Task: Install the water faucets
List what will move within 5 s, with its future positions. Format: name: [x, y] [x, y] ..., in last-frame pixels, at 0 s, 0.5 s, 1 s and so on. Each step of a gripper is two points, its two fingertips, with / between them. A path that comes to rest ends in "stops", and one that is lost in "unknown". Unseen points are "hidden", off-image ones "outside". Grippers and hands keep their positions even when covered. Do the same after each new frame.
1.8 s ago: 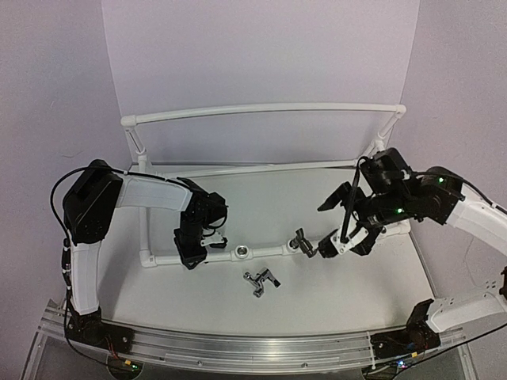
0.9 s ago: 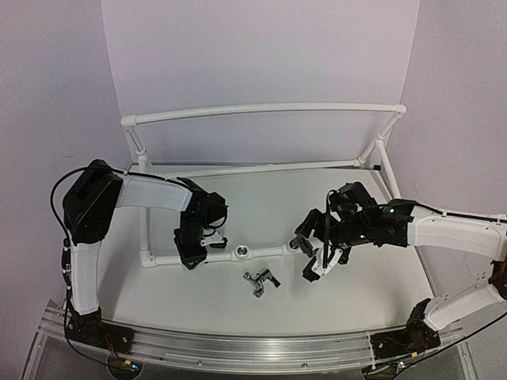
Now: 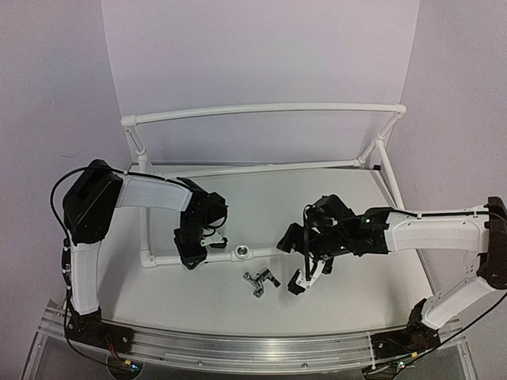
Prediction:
robot's right gripper: [301, 271]/[274, 256] [310, 265]/[282, 249] [299, 266]/[272, 251] [287, 269]/[258, 253] [285, 267]/[259, 250] [293, 260]/[263, 247] [296, 256]/[269, 242] [284, 257]/[270, 245] [267, 252]/[255, 230] [263, 245]/[256, 222] [273, 225]/[269, 205]

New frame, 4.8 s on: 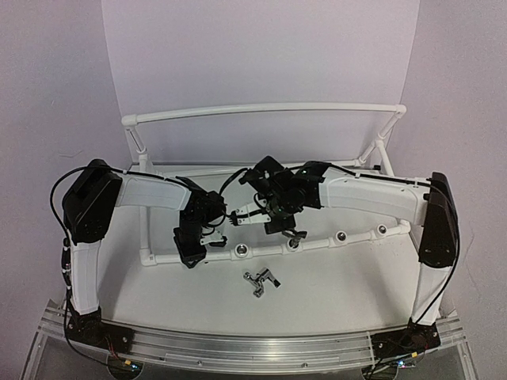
dark metal faucet: [292, 234] [295, 233] [299, 231] [303, 230] [307, 234] [307, 241] [307, 241] stops
robot's right gripper: [266, 234]/[261, 214] [285, 227]/[278, 204] [293, 226]/[285, 205] [289, 212]/[289, 212] [305, 232]/[305, 232] [310, 246]/[310, 246] [304, 252]/[304, 252] [321, 236]/[321, 236] [312, 251]/[312, 251] [297, 254]/[297, 254] [325, 250]/[325, 250]

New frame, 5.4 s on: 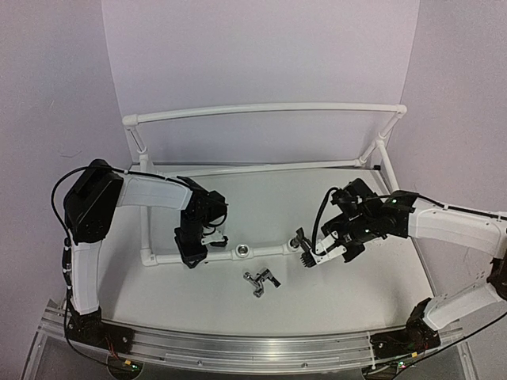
dark metal faucet: [303, 244] [302, 244] [299, 244] [297, 245] hidden [292, 234] [300, 230] [304, 230] [304, 230] [306, 231] [309, 237]
robot's right gripper: [318, 255]/[318, 255] [318, 265]/[310, 256] [311, 271]/[307, 266] [290, 264]/[287, 259] [273, 251]/[271, 246] [273, 239]/[272, 235] [284, 222]/[284, 220] [295, 226]/[294, 222] [285, 202]/[284, 198] [305, 218]/[304, 215] [314, 239]/[313, 237]

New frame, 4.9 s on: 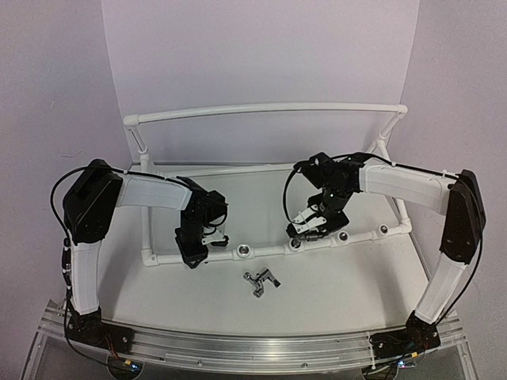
dark metal faucet: [310, 236] [307, 243] [298, 245] [291, 239] [295, 233] [302, 234] [309, 236] [311, 236] [310, 240] [301, 245] hidden
robot's right gripper: [313, 235]/[311, 233] [318, 256]/[316, 253] [294, 267]/[292, 262] [270, 247]/[269, 240] [274, 225]/[273, 213] [293, 224]/[292, 217] [303, 232]/[301, 226] [309, 232]/[308, 229] [315, 248]/[313, 244] [297, 273]/[295, 266] [278, 250]/[277, 240]

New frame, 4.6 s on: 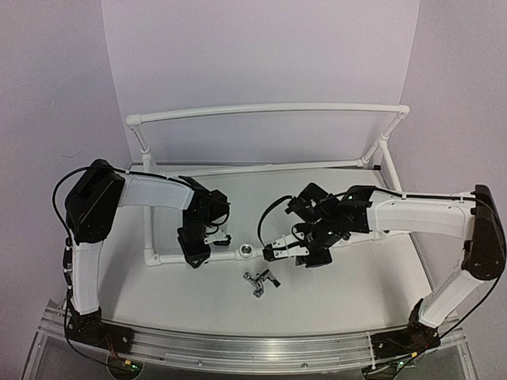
dark metal faucet: [300, 246] hidden hidden hidden hidden [304, 232] [310, 241] [310, 241] hidden hidden hidden
robot's right gripper: [294, 271]/[291, 263] [278, 249]/[277, 239] [282, 238]/[281, 228] [276, 267]/[274, 262] [270, 232]/[269, 229] [294, 221]/[293, 218] [303, 242]/[302, 238] [308, 236]/[308, 230] [314, 249]/[314, 243] [294, 269]/[292, 261] [278, 254]/[277, 247]

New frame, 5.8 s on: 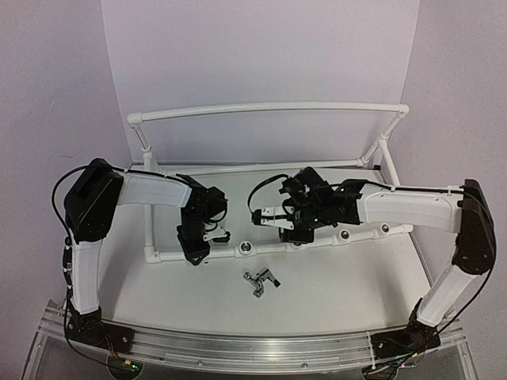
robot's left gripper: [191, 254]/[197, 264] [196, 251]/[208, 264] [231, 204]/[250, 213] [260, 215]/[275, 219] [282, 225]/[290, 229] [285, 241]/[287, 244] [288, 246]/[288, 247] [286, 236]/[292, 253] [244, 192]/[270, 208] [236, 234]/[267, 245] [249, 243]/[283, 251]
robot's right gripper: [279, 244]/[278, 224] [288, 208]/[291, 184] [320, 236]/[322, 223] [326, 244]/[332, 232] [326, 247]/[330, 239] [325, 246]/[328, 238] [321, 244]/[325, 237] [320, 243]/[324, 236] [317, 220]/[324, 211] [308, 253]/[314, 245] [297, 262]/[303, 257]

